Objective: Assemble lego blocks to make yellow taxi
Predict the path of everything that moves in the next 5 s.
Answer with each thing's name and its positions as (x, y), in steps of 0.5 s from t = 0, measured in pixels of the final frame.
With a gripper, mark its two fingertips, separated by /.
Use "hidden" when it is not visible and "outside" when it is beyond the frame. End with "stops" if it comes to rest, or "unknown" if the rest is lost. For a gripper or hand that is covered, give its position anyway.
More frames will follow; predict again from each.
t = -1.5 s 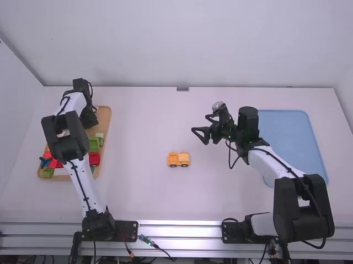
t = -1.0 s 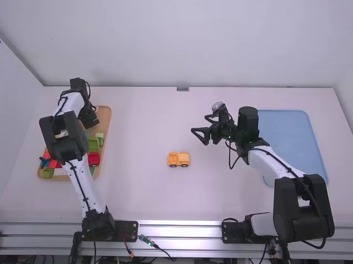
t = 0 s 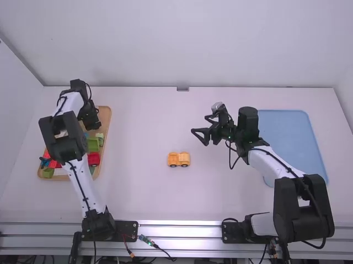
robot's left gripper: (97, 128)/(91, 112) (96, 115)/(99, 97) (98, 95)/(105, 76) (87, 88)/(94, 68) (74, 92)/(79, 72) (71, 92)/(73, 71) (77, 105)/(76, 89) (86, 117)/(76, 101) (92, 118)/(81, 103) (89, 119)/(80, 106) (82, 106)/(81, 94)

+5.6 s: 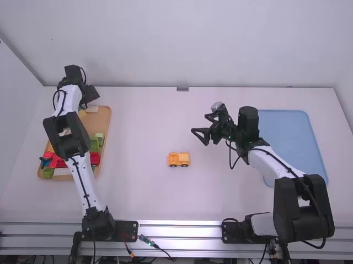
robot's left gripper: (75, 105)/(93, 96) (77, 108)/(96, 103) (80, 109)/(99, 108) (82, 114)/(100, 114) (85, 111)/(105, 111) (75, 109)/(95, 111) (78, 111)/(94, 117) (83, 112)/(93, 116) (86, 115)/(88, 116) (86, 115)/(89, 116) (94, 105)/(97, 106)
robot's right gripper: (192, 130)/(204, 116) (192, 130)/(204, 116) (192, 130)/(204, 116) (192, 130)/(204, 116) (192, 130)/(204, 116) (192, 130)/(204, 116) (192, 130)/(204, 116) (192, 130)/(204, 116) (192, 130)/(204, 116) (192, 129)/(204, 115) (200, 124)/(214, 114)

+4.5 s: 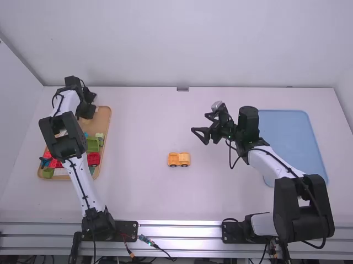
small yellow lego block: (85, 117) hidden hidden (138, 149) hidden hidden (153, 158) stops
robot's left gripper: (86, 115)/(89, 116) (94, 105)/(97, 106) (116, 114)/(119, 116) (146, 146)/(146, 150) (156, 155)/(155, 159) (156, 149)/(155, 169) (151, 150)/(149, 171) (153, 148)/(149, 169) (155, 147)/(152, 168) stops
robot's right gripper: (192, 129)/(204, 115) (200, 124)/(214, 114) (200, 124)/(214, 114) (201, 124)/(214, 113) (204, 124)/(218, 114) (203, 126)/(216, 115) (203, 128)/(216, 116) (192, 159)/(197, 139) (179, 171)/(179, 150) (179, 168)/(182, 149) (178, 165)/(183, 144)

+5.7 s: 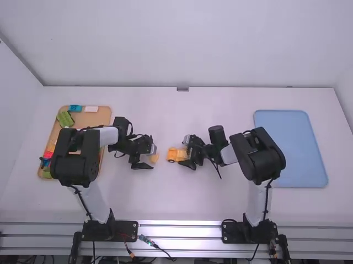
small yellow lego block: (153, 158) (153, 158) (153, 158) (155, 158) (161, 156) (167, 154) (172, 155) stops
robot's left gripper: (156, 148)/(153, 168) (156, 148)/(153, 166) (155, 152)/(153, 164) (155, 156)/(155, 159) (156, 152)/(156, 156) (167, 150)/(166, 154) (172, 153)/(171, 157) (173, 153)/(172, 157) (170, 157)/(169, 161) (172, 158)/(171, 162) (173, 156)/(172, 161)
robot's right gripper: (178, 162)/(182, 143) (174, 167)/(177, 149) (176, 165)/(179, 149) (176, 164)/(179, 148) (176, 161)/(178, 151) (176, 163)/(178, 153) stops

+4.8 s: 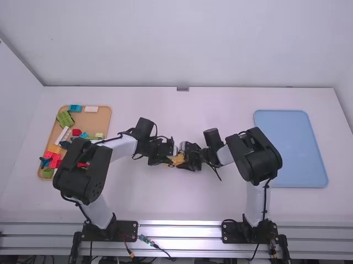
robot's left gripper: (172, 156)/(172, 161) (172, 154)/(172, 158) (172, 156)/(172, 160) (171, 150)/(171, 170) (169, 150)/(169, 150) (171, 155)/(171, 155) (173, 157)/(173, 157) (176, 158)/(176, 158) (176, 156)/(176, 156) (164, 125)/(165, 139) (146, 103)/(156, 121)
robot's right gripper: (177, 165)/(178, 154) (177, 165)/(178, 155) (176, 166)/(177, 155) (176, 166)/(177, 155) (176, 166)/(177, 155) (176, 166)/(177, 155) (176, 166)/(177, 155) (177, 166)/(177, 154) (177, 165)/(178, 154) (176, 169)/(177, 153) (183, 171)/(185, 153)

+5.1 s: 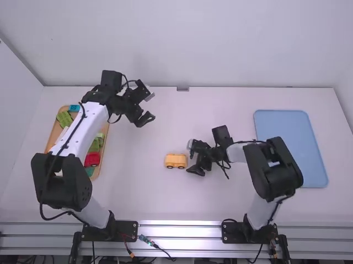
long white lego plate: (63, 135) hidden (63, 135) (63, 135) (63, 135) (64, 136) (67, 136) (70, 135) (73, 135) stops
dark blue lego block: hidden hidden (65, 145) (65, 145) (65, 145) (67, 145) (71, 145) (76, 143) (78, 143) stops
robot's left gripper: (142, 101)/(154, 118) (100, 96)/(122, 100) (42, 124)/(63, 110) (37, 148)/(51, 131) (42, 145)/(50, 135) (46, 150)/(54, 138) (52, 149)/(60, 139) (56, 150)/(64, 139) (57, 151)/(65, 141) (60, 151)/(66, 145) (61, 150)/(65, 145)
robot's right gripper: (186, 171)/(190, 152) (192, 164)/(197, 142) stops

